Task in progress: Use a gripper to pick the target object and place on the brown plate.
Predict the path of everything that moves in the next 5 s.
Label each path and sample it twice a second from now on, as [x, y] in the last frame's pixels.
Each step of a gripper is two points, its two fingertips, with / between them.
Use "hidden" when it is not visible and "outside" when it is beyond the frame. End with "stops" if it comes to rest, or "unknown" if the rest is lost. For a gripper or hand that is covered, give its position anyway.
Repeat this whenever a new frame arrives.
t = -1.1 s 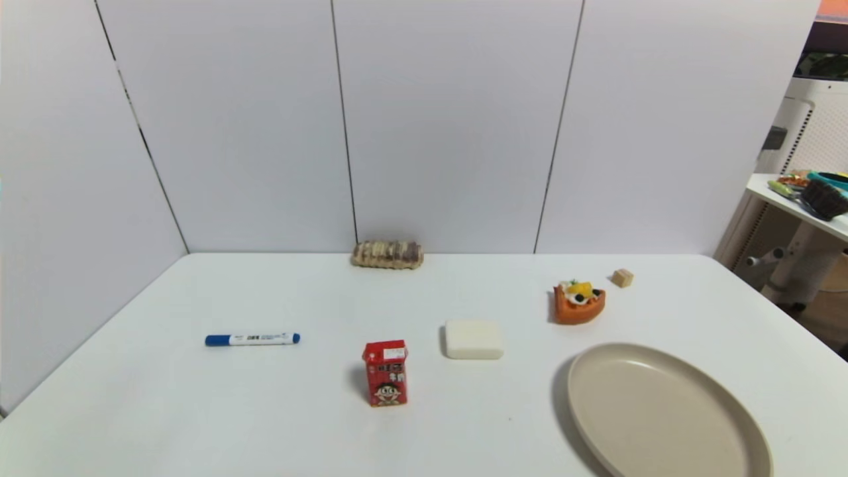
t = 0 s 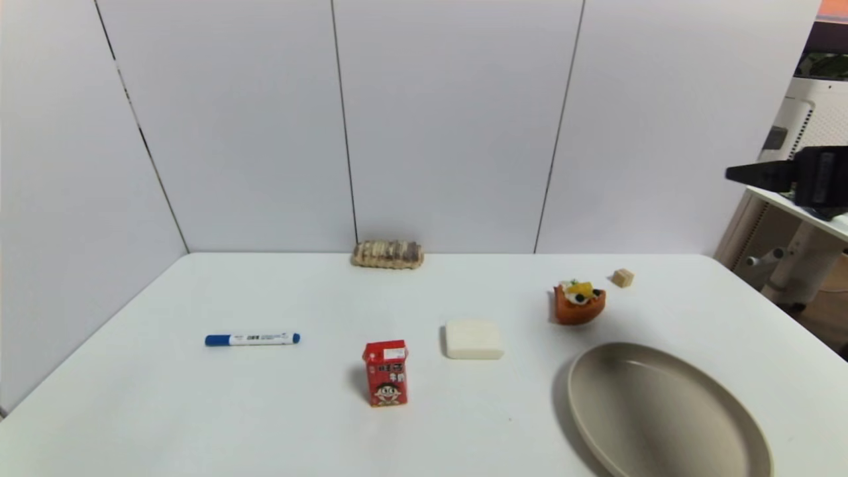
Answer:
small wooden cube: [623, 278] [623, 278] [623, 278] [623, 278] [623, 278] [624, 278] [626, 278] [636, 268] [655, 245] [708, 307] [693, 397]
robot's right gripper: [739, 173]/[823, 169] [661, 237]/[716, 229] [630, 278]/[672, 262] [612, 274]/[652, 257] [612, 274]/[653, 259] [612, 276]/[654, 263] [618, 273]/[642, 265] [627, 271]/[635, 269] [652, 240]/[660, 238] [704, 296]/[715, 294] [693, 373]/[711, 365]

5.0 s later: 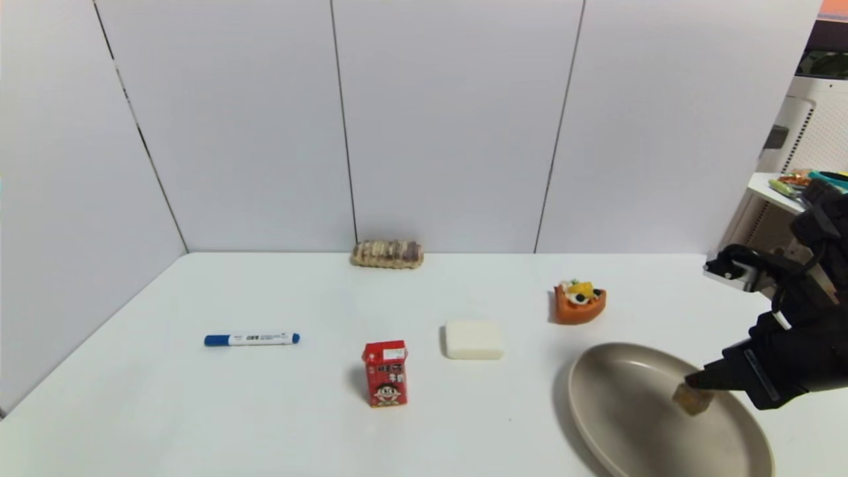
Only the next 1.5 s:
small wooden cube: [693, 397] [690, 411] [688, 425] [685, 439]
robot's right gripper: [693, 373]/[711, 365] [705, 398]/[746, 373] [780, 475]/[846, 434] outside

